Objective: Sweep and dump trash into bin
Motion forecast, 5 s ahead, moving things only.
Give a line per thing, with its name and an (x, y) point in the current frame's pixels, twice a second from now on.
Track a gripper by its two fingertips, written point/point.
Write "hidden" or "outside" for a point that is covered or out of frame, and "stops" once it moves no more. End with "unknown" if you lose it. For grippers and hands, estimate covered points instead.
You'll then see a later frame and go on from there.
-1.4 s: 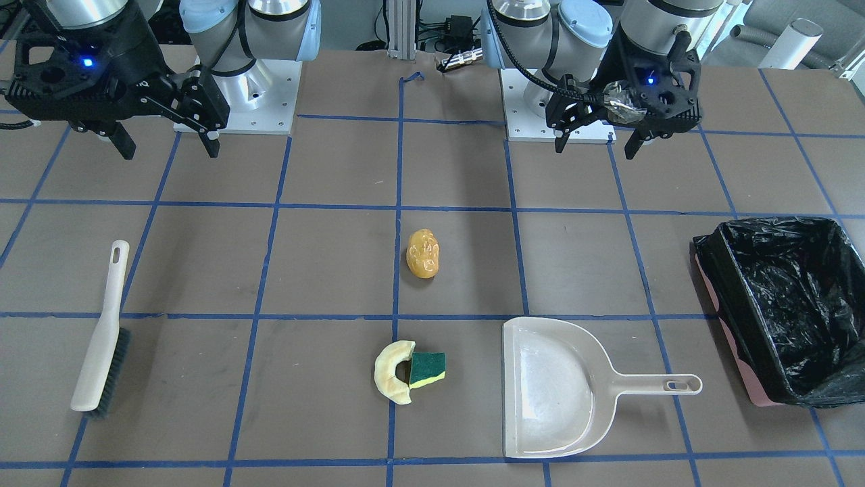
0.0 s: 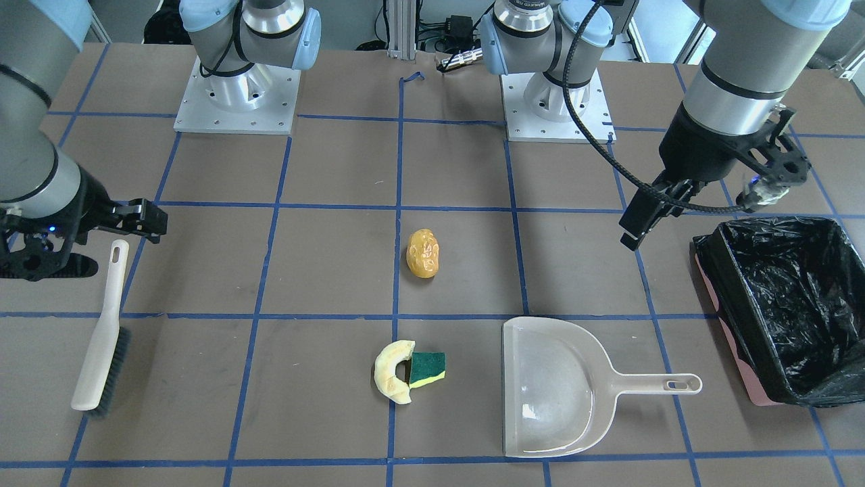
white hand brush: (103, 338) (103, 338) (103, 338) (103, 338) (125, 345) (149, 353) (185, 359) (271, 363) (347, 366) (396, 370) (444, 375)
pale yellow curved peel: (392, 372) (392, 372) (392, 372) (392, 372) (392, 372) (392, 372) (392, 372) (392, 372) (397, 373) (422, 379) (472, 390)
green and yellow sponge: (427, 369) (427, 369) (427, 369) (427, 369) (427, 369) (427, 369) (427, 369) (427, 369) (432, 370) (454, 377) (511, 399)
robot's left gripper: (667, 216)/(629, 247) (673, 260)/(664, 308) (658, 302)/(654, 353) (658, 337)/(656, 390) (651, 361)/(650, 413) (644, 373)/(643, 418) (642, 386)/(641, 405) (645, 385)/(647, 404) (636, 384)/(639, 404) stops
robot's right gripper: (155, 240)/(86, 240) (127, 284)/(67, 288) (143, 274)/(93, 276) (137, 276)/(104, 277) (128, 278)/(113, 278) (123, 288)/(106, 289) (206, 289)/(189, 290) (310, 290)/(295, 288) (370, 295)/(357, 292) (420, 303)/(407, 300) (470, 312)/(456, 309)

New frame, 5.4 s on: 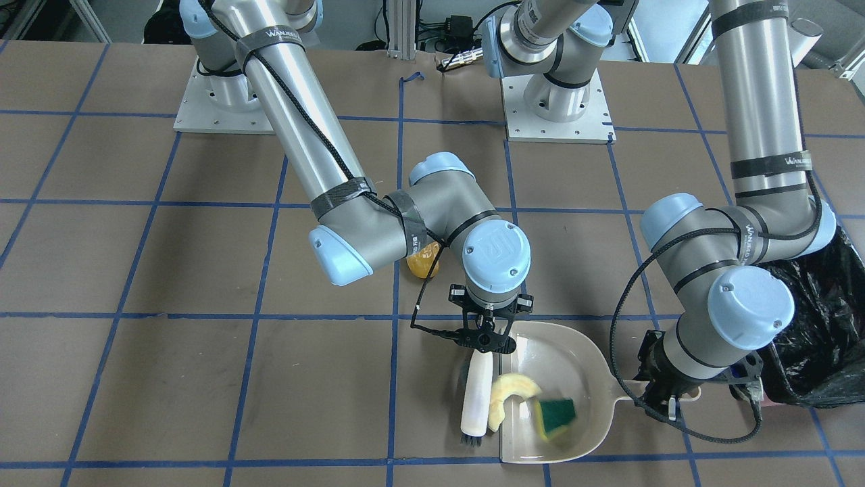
white hand brush: (480, 379) (493, 374) (502, 366) (446, 312) (389, 258) (361, 229) (365, 223) (382, 223) (399, 223) (404, 226) (409, 229)
white dustpan: (564, 392) (564, 392) (563, 390) (551, 359) (539, 327) (529, 297) (524, 282) (522, 281) (520, 280) (523, 284) (527, 287)
pale yellow curved peel: (510, 398) (531, 397) (549, 394) (538, 364) (526, 333) (517, 304) (512, 289) (510, 288) (507, 287) (511, 291) (516, 295)
green and yellow sponge: (554, 415) (561, 423) (567, 428) (553, 395) (540, 363) (530, 331) (525, 315) (523, 314) (520, 313) (525, 316) (529, 319)
robot's left gripper: (636, 385)/(639, 404) (637, 386)/(639, 406) (637, 386)/(639, 405) (637, 376)/(640, 395) (612, 333)/(614, 350) (596, 292)/(597, 308) (587, 273)/(587, 289) (582, 271)/(583, 287) (583, 275)/(585, 291) (603, 278)/(606, 294) (597, 278)/(599, 294)
robot's right gripper: (495, 311)/(481, 309) (523, 304)/(509, 303) (504, 295)/(490, 294) (445, 260)/(430, 259) (384, 190)/(369, 190) (368, 165)/(355, 164) (376, 166)/(363, 164) (391, 169)/(379, 167) (418, 179)/(406, 176) (431, 186)/(420, 183) (431, 186)/(420, 183)

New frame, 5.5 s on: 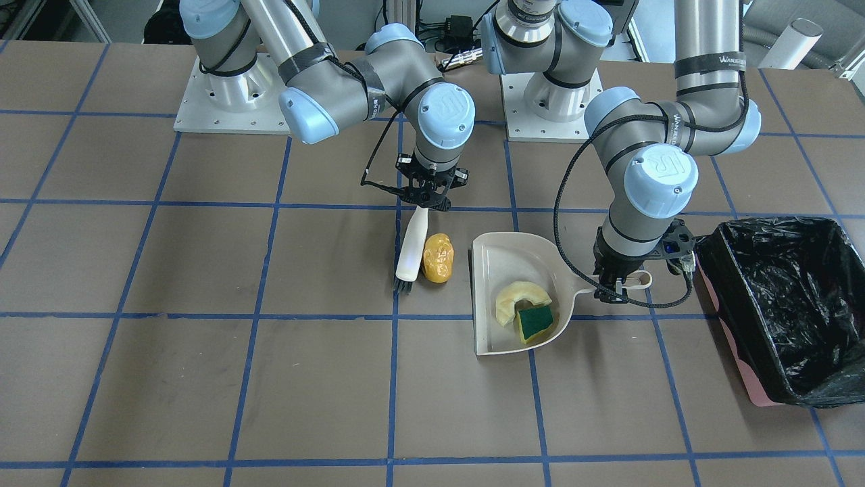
white hand brush: (415, 233) (433, 244) (452, 255) (484, 260) (476, 257) (451, 252) (411, 248) (314, 253) (217, 293) (132, 330) (103, 351)
white dustpan: (530, 291) (530, 292) (530, 292) (530, 292) (527, 296) (523, 302) (519, 308) (518, 311) (559, 310) (605, 303) (672, 274)
orange-brown potato: (438, 258) (461, 270) (484, 281) (512, 298) (518, 306) (515, 309) (512, 313) (517, 315) (563, 313) (614, 306) (685, 278)
pale yellow curved peel: (520, 299) (520, 300) (520, 301) (527, 307) (526, 313) (522, 319) (517, 324) (516, 329) (553, 327) (595, 321) (661, 289)
green and yellow sponge: (534, 322) (533, 323) (533, 323) (538, 324) (537, 329) (533, 335) (529, 341) (530, 347) (572, 349) (618, 347) (685, 317)
robot's left gripper: (596, 280)/(598, 296) (594, 281)/(597, 297) (594, 282)/(596, 298) (594, 282)/(597, 298) (594, 285)/(597, 302) (587, 292)/(590, 309) (587, 293)/(590, 310) (585, 296)/(590, 313) (618, 297)/(625, 315) (671, 293)/(678, 311) (742, 271)/(750, 289)
robot's right gripper: (434, 187)/(422, 183) (448, 197)/(436, 194) (475, 210)/(463, 207) (507, 216)/(495, 213) (517, 213)/(505, 210) (479, 200)/(467, 197) (421, 191)/(407, 189) (323, 185)/(308, 184) (216, 211)/(201, 211) (152, 270)/(136, 270) (127, 293)/(111, 293)

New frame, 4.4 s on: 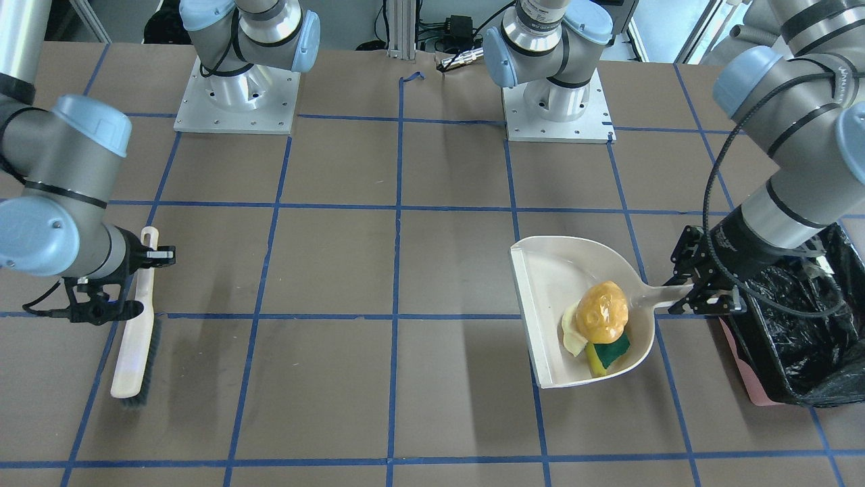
white hand brush: (136, 326) (108, 348) (99, 355) (102, 355) (105, 355) stops
white dustpan: (593, 308) (660, 279) (711, 260) (751, 248) (792, 236) (829, 241) (847, 250) (857, 260) (856, 271) (855, 282) (855, 293)
orange-brown potato: (601, 311) (673, 283) (725, 264) (764, 250) (804, 237) (838, 245) (854, 253) (859, 260) (817, 266) (775, 271) (746, 274)
pale yellow curved peel: (584, 326) (650, 295) (698, 275) (737, 262) (776, 249) (812, 255) (832, 264) (844, 274) (820, 280) (796, 287) (775, 286)
green and yellow sponge: (607, 352) (674, 322) (723, 302) (761, 287) (799, 271) (835, 276) (853, 284) (863, 291) (853, 294) (843, 297) (824, 300)
robot's left gripper: (661, 295)/(669, 313) (731, 276)/(739, 294) (787, 249)/(794, 265) (827, 235)/(833, 250) outside outside outside outside outside outside outside
robot's right gripper: (161, 261)/(145, 261) (130, 291)/(114, 292) (122, 292)/(106, 292) (120, 291)/(104, 291) (122, 293)/(102, 293) (131, 293)/(82, 293) (131, 292)/(78, 291) (129, 284)/(75, 283) (106, 248)/(40, 244) (178, 195)/(106, 189) (243, 180)/(169, 176)

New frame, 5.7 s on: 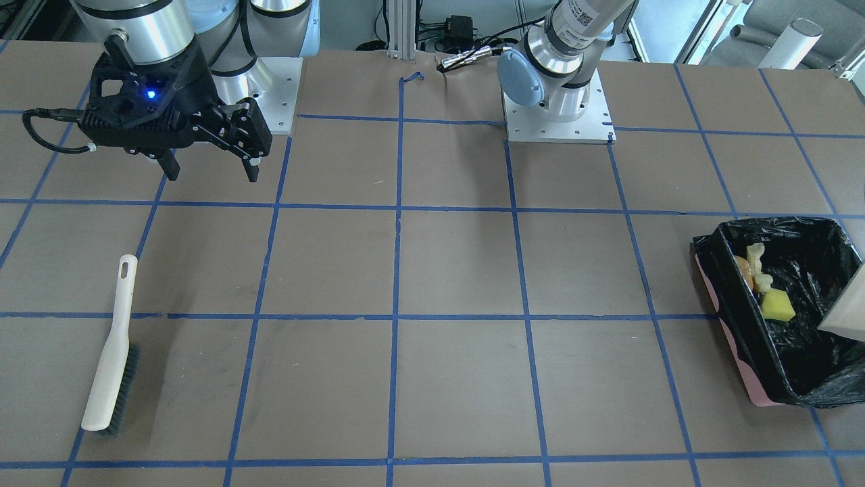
white dustpan: (857, 307) (828, 291) (795, 278) (701, 312) (632, 336) (597, 348) (573, 359) (562, 369) (557, 376) (558, 382) (558, 387)
robot's left gripper: outside outside outside (792, 311)/(794, 331) (703, 337)/(707, 357) (666, 349)/(668, 369) (641, 360)/(642, 379) (630, 369)/(631, 389) (628, 376)/(629, 395) (630, 382)/(631, 401) (632, 387)/(633, 407)

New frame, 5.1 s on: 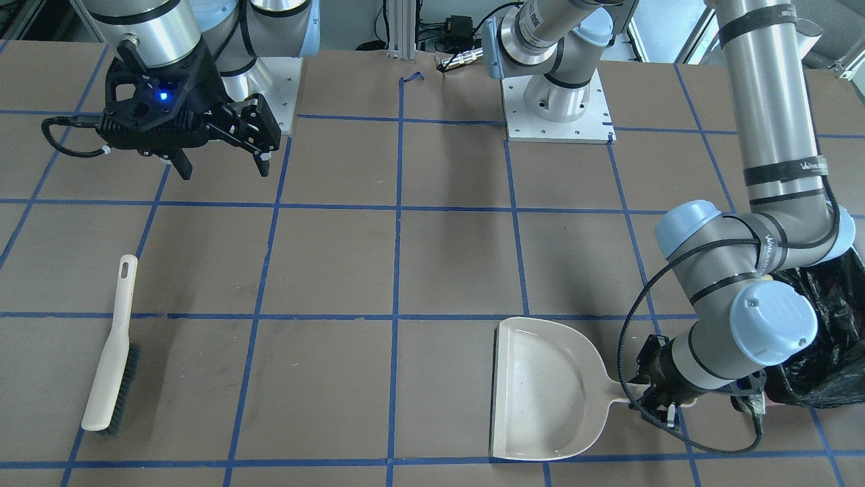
robot's left gripper: (631, 388)/(633, 407) (630, 387)/(631, 406) (630, 386)/(631, 405) (628, 383)/(630, 403) (625, 374)/(626, 398) (639, 355)/(642, 409) (663, 336)/(651, 385) (683, 308)/(643, 339) (689, 262)/(637, 280) (697, 202)/(635, 207) (648, 193)/(581, 192)

